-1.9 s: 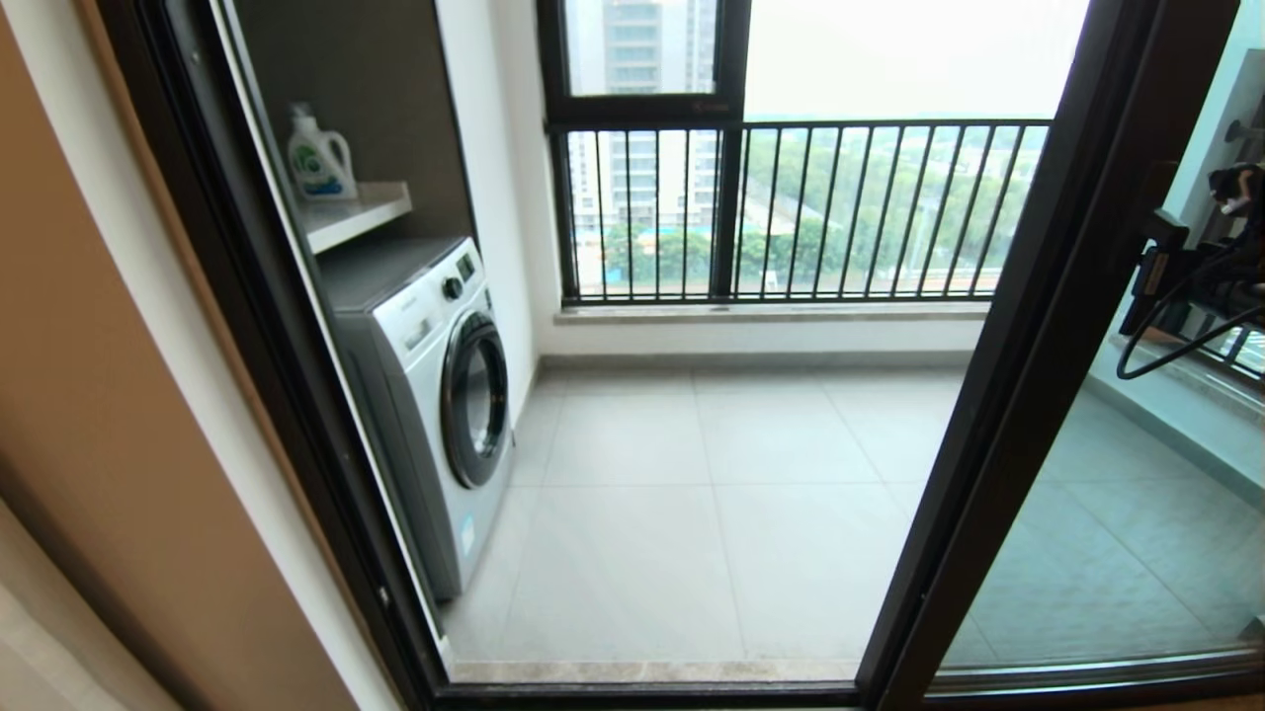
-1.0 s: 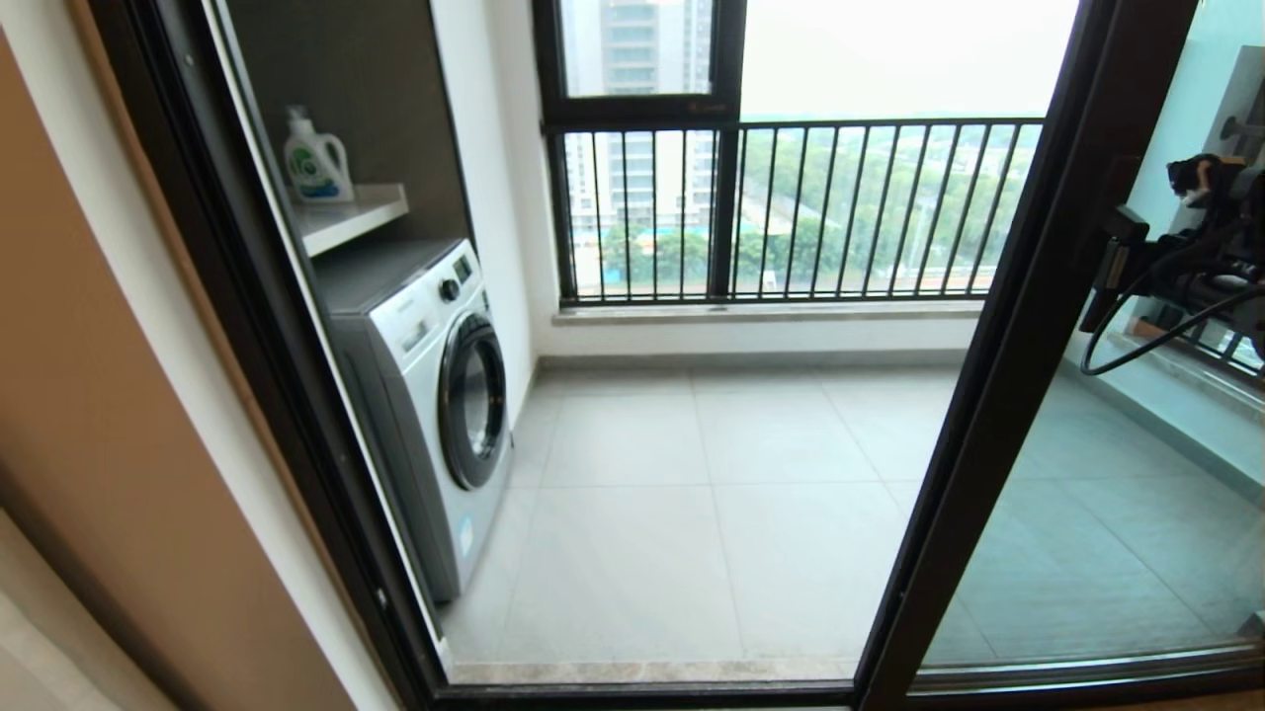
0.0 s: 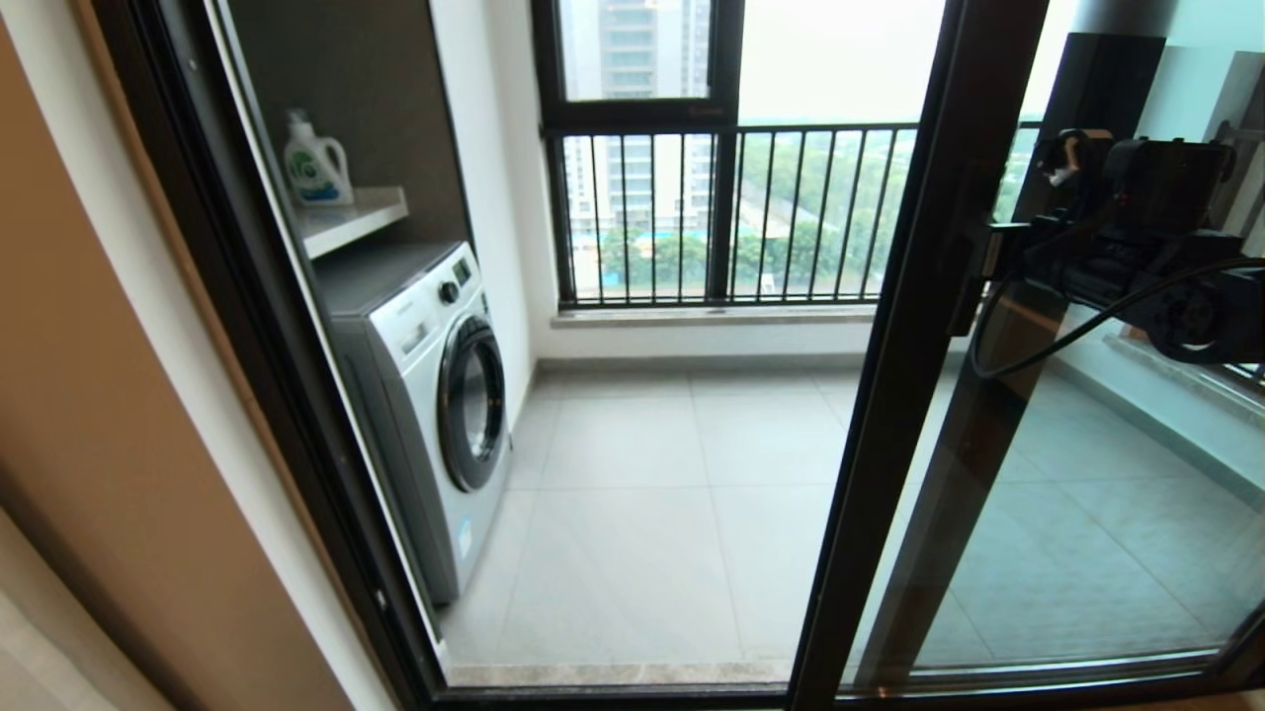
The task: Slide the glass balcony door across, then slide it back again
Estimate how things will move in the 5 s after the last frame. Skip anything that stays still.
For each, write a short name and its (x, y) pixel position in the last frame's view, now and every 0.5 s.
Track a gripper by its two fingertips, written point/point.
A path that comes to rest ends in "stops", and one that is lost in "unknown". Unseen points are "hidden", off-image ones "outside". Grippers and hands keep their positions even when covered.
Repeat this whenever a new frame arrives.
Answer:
black-framed sliding glass door: (1083, 375) (1034, 364) (978, 352) (947, 345) (922, 340) (909, 338) stops
right gripper: (963, 239)/(968, 233) (862, 252)/(868, 246) (818, 271)/(824, 265) (818, 269)/(824, 263) (858, 274)/(864, 267) (897, 284)/(903, 277) outside outside outside outside outside

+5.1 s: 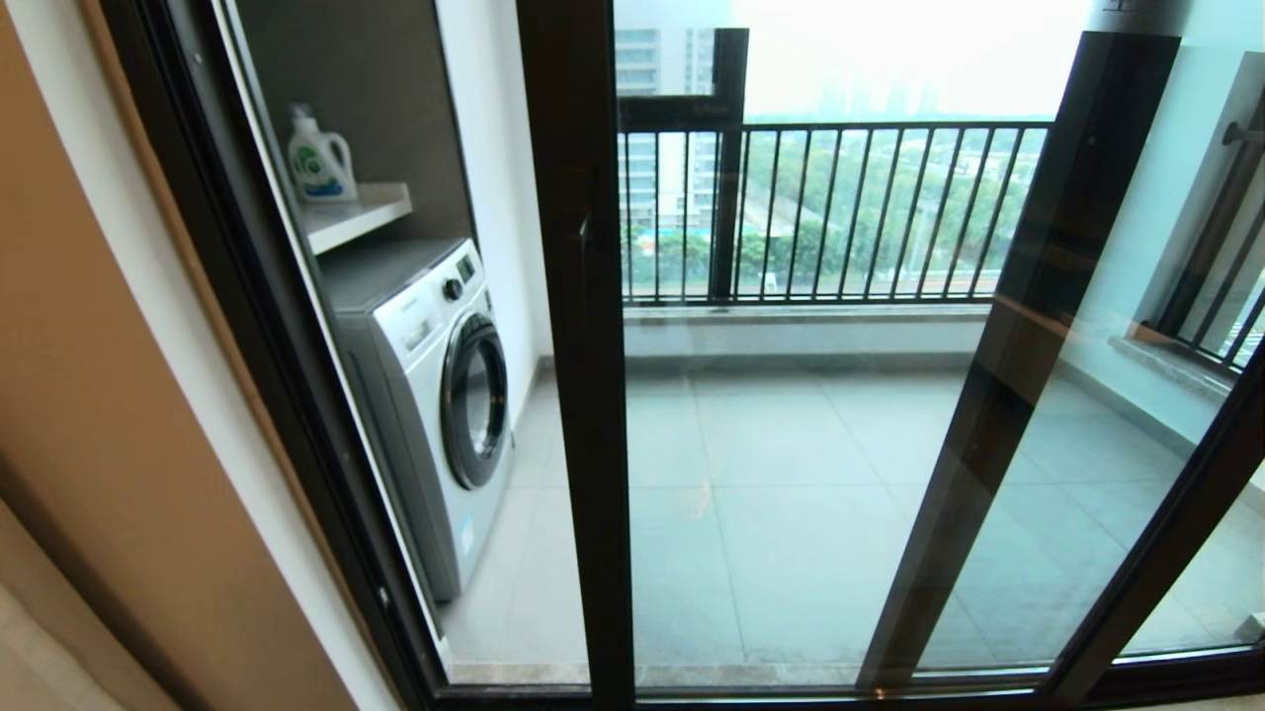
black-framed sliding glass door: (905, 338) (905, 338) (905, 338) (905, 338) (905, 338) (905, 338) (905, 338) (905, 338) (894, 336) (867, 333) (829, 331)
left gripper: outside (170, 466)/(176, 478) (406, 302)/(410, 310) (515, 263)/(520, 270) (603, 245)/(609, 251) (607, 242)/(614, 248) (599, 242)/(607, 246) (590, 241)/(600, 245) (572, 249)/(582, 253) (526, 249)/(536, 253) (470, 250)/(480, 254)

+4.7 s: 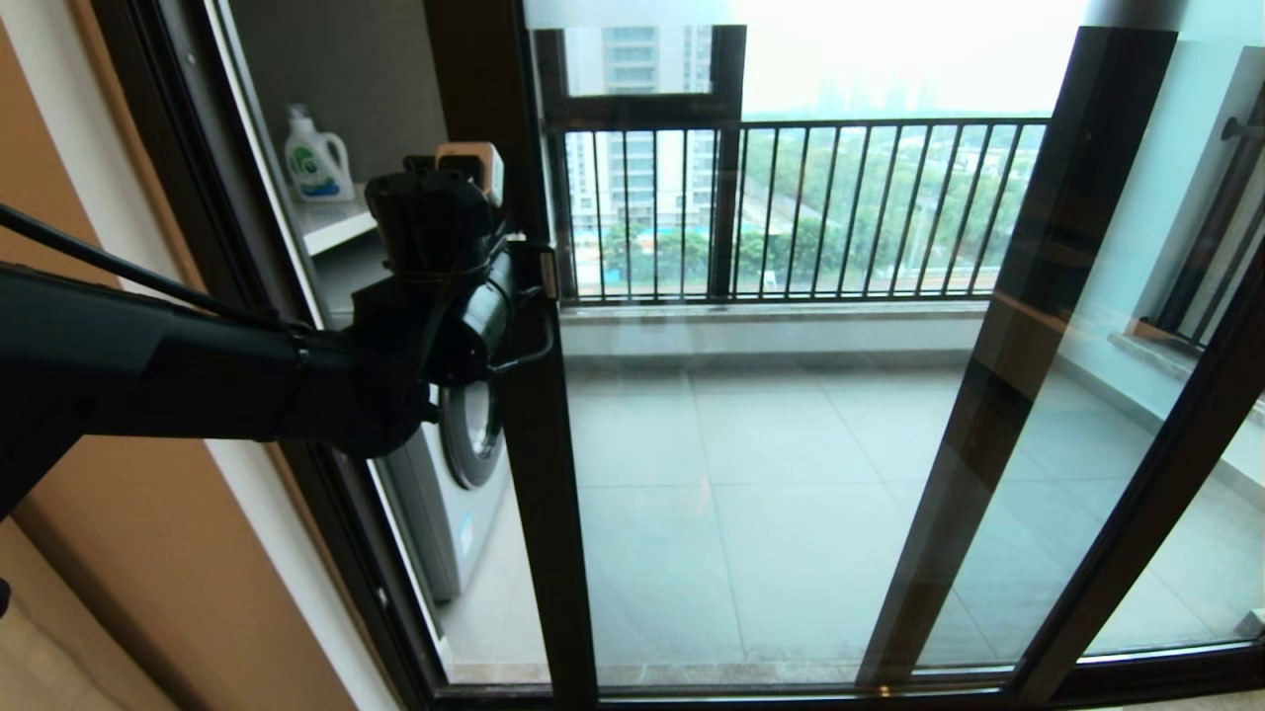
black-framed sliding glass door: (856, 332) (816, 330) (777, 329) (741, 328) (720, 328) (699, 328) (684, 328) stops
left gripper: (508, 249)/(518, 253) (451, 250)/(461, 254) (394, 252)/(403, 256) (341, 253)/(351, 256) (305, 251)/(315, 255) (269, 250)/(279, 254) (242, 250)/(252, 254) (238, 255)/(248, 259) (223, 269)/(231, 275) (182, 298)/(190, 304) (208, 313)/(216, 319)

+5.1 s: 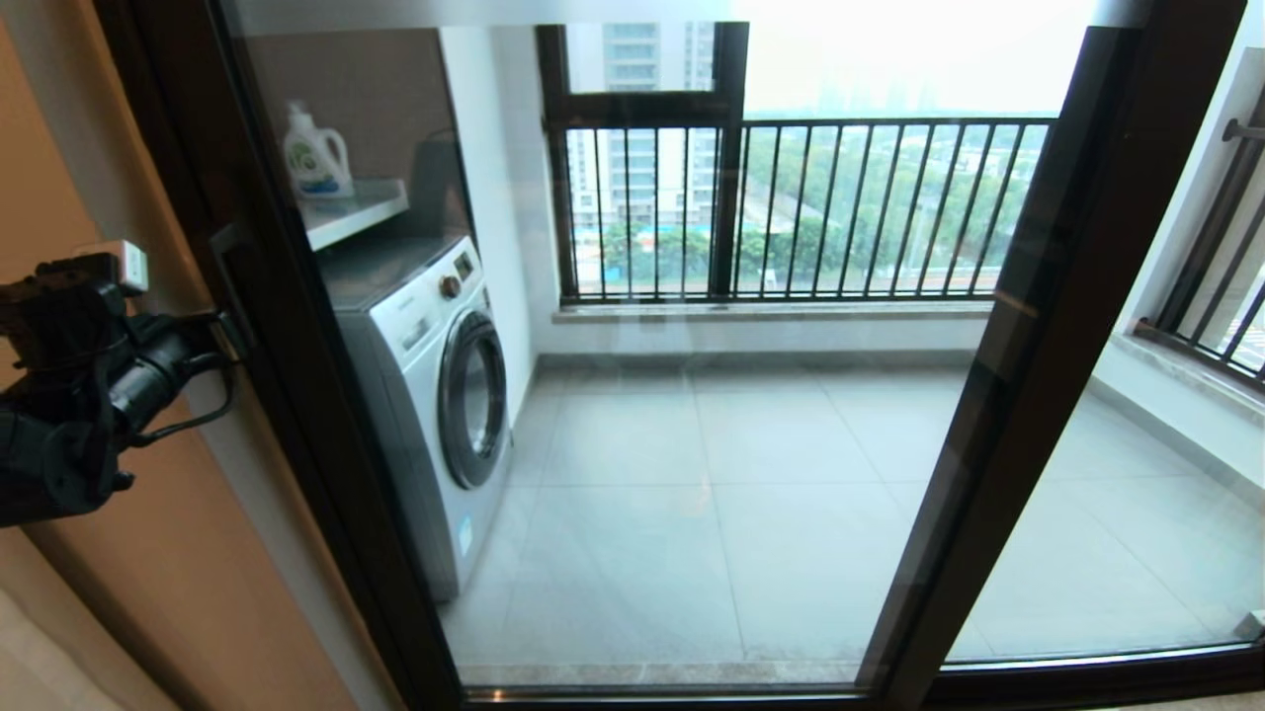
left gripper: (219, 316)/(227, 322) (251, 296)/(259, 301) (283, 275)/(291, 281) (307, 254)/(315, 260) (300, 233)/(308, 239) (212, 290)/(220, 298) (124, 347)/(132, 357) outside outside outside outside

